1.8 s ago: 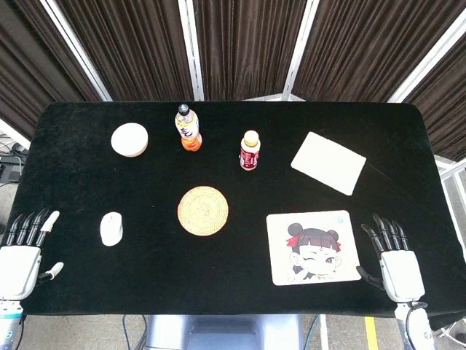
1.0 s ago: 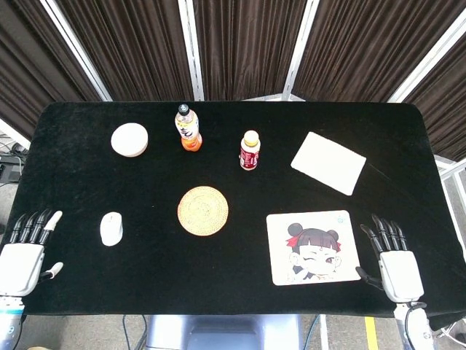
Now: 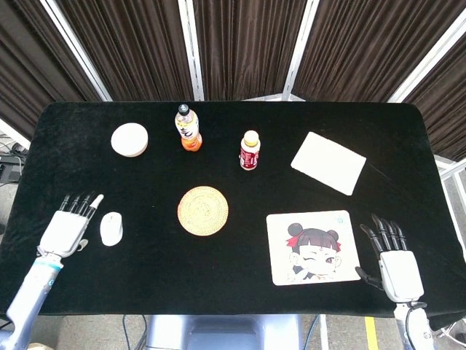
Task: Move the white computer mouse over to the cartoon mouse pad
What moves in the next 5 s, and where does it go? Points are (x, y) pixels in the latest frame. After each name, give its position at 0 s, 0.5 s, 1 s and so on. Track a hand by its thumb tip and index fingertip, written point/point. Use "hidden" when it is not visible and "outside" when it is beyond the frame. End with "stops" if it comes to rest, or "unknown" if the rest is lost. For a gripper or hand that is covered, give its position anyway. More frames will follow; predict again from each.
white computer mouse: (111, 229) (113, 228) (119, 226) (118, 227) (127, 227) (167, 225) (211, 231) (245, 239) (255, 241) stops
left robot hand: (87, 241)/(102, 195) (102, 235)/(121, 194) (111, 239)/(127, 210) (110, 243)/(125, 213) (119, 242)/(135, 214) (161, 238)/(179, 214) (206, 242)/(226, 221) (240, 251)/(260, 232) (243, 244)/(264, 218) (171, 228)/(192, 187) (94, 252)/(98, 204)
right robot hand: (356, 268)/(361, 225) (358, 266)/(363, 223) (358, 265)/(365, 222) (358, 265)/(364, 222) (357, 265)/(363, 222) (363, 261)/(373, 218) (371, 257)/(386, 214) (379, 255)/(398, 211) (381, 255)/(400, 212) (370, 259)/(384, 216) (358, 263)/(362, 218)

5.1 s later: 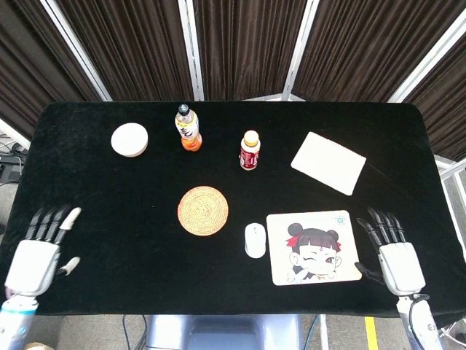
white computer mouse: (255, 241) (255, 241) (255, 241) (254, 241) (248, 239) (247, 236) (246, 235) (248, 235) (256, 237) (272, 229) (292, 224)
left robot hand: (79, 259)/(79, 209) (66, 264)/(63, 214) (65, 263)/(60, 214) (64, 263)/(58, 214) (66, 265)/(61, 215) (68, 266)/(65, 216) (70, 267)/(67, 216) (72, 268)/(69, 217) (74, 268)/(71, 217) (76, 269)/(74, 218) (78, 270)/(77, 219)
right robot hand: (355, 263)/(358, 219) (317, 255)/(310, 214) (271, 255)/(256, 219) (264, 248)/(248, 214) (252, 252)/(235, 220) (250, 249)/(235, 221) (249, 247)/(236, 223) (250, 247)/(238, 225) (260, 249)/(246, 227) (276, 242)/(264, 223) (296, 237)/(284, 217)

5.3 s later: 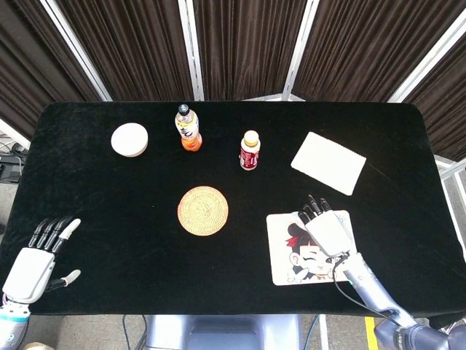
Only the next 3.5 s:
white computer mouse: (307, 222) (312, 253) (309, 257) (311, 254) (309, 254) (309, 254) (303, 256) (303, 256)
right robot hand: (310, 236)/(299, 213) (319, 263)/(304, 238) (317, 268)/(300, 246) (326, 261)/(314, 227) (324, 260)/(308, 222) (322, 258)/(302, 227) (318, 255)/(299, 221) (334, 250)/(328, 214)

